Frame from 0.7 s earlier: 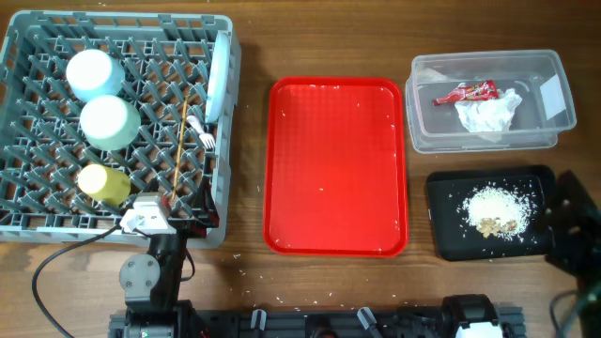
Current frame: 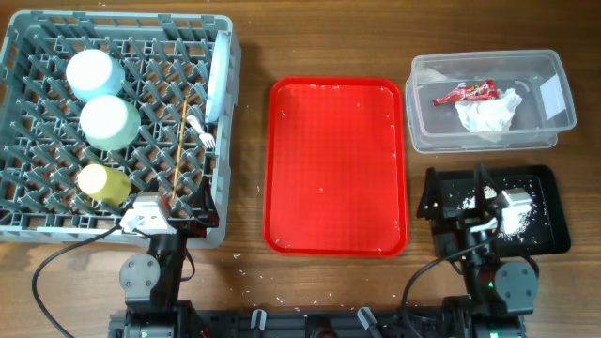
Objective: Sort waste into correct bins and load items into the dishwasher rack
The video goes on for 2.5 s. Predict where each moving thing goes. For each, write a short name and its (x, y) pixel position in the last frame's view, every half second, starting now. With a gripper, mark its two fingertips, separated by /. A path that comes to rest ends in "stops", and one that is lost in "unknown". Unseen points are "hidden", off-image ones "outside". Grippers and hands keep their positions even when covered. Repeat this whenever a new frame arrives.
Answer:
robot's right gripper: (431, 168)/(476, 164) (413, 178)/(464, 168) stops

